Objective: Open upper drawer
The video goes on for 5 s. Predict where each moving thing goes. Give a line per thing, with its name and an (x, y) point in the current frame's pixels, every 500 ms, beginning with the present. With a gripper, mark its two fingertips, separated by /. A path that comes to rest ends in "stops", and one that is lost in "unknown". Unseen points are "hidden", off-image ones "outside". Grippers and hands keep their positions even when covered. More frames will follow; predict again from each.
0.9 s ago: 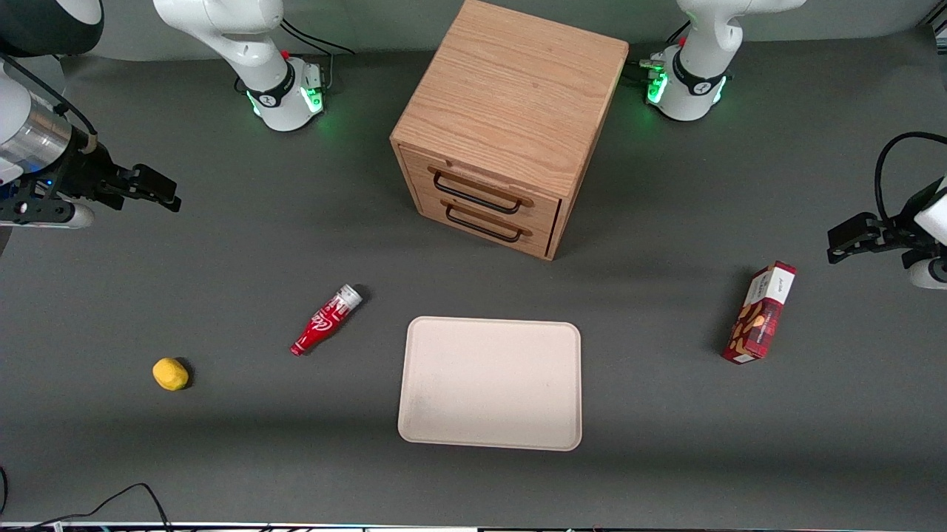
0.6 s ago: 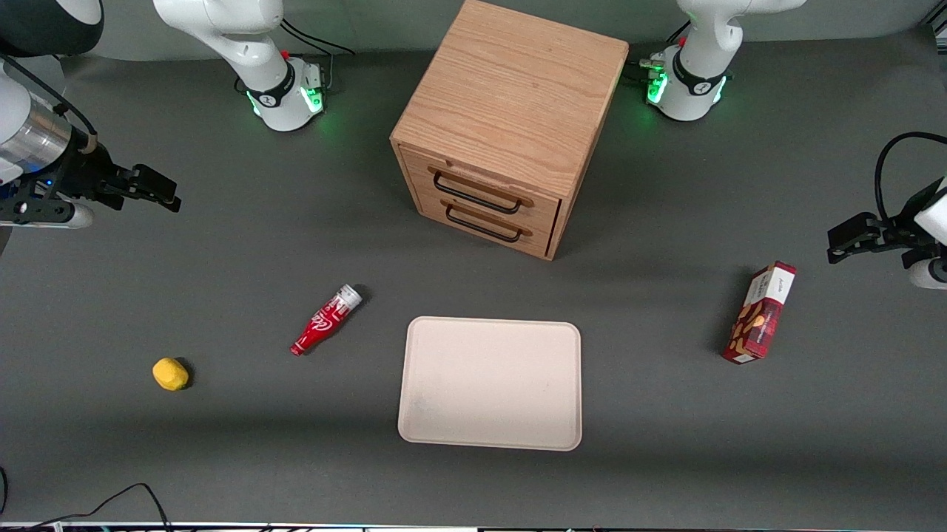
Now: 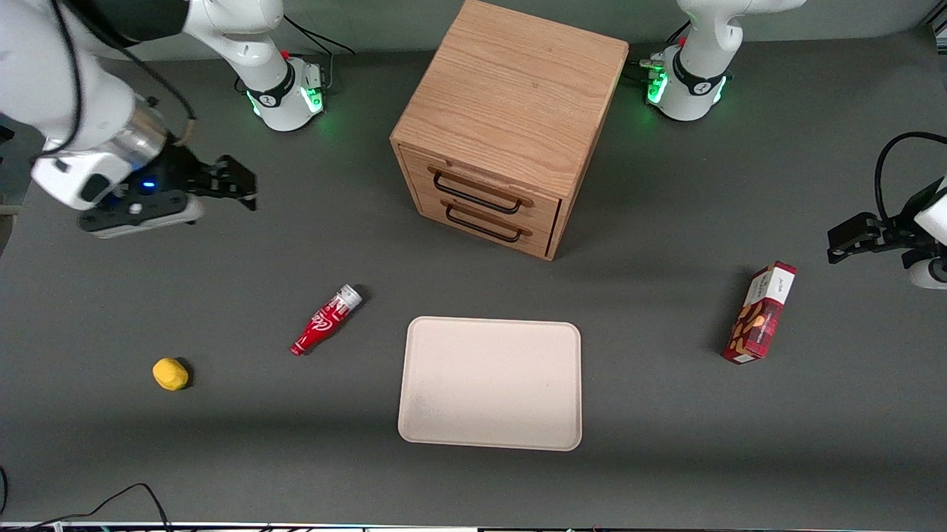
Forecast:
upper wooden drawer with black handle: (503, 137) (503, 137) (503, 137) (503, 137) (502, 140) (498, 149) (495, 156) (486, 175) (477, 198) (467, 219) (458, 239)
gripper: (198, 219)/(254, 206) (350, 215)/(395, 183) (429, 219)/(465, 183) (442, 231)/(474, 196) (447, 238)/(478, 202) (444, 251)/(474, 215) (439, 253)/(468, 215) (423, 279)/(450, 240) (402, 307)/(432, 268) (380, 336)/(414, 299) (375, 350)/(410, 314)

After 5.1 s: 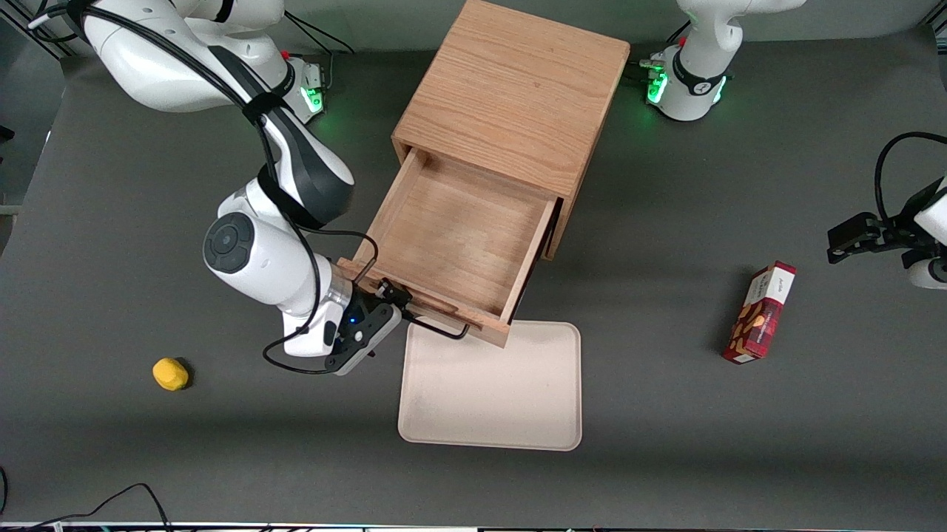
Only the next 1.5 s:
gripper: (374, 352)/(409, 317) (380, 351)/(416, 317) (379, 352)/(416, 318) (230, 338)/(278, 313)

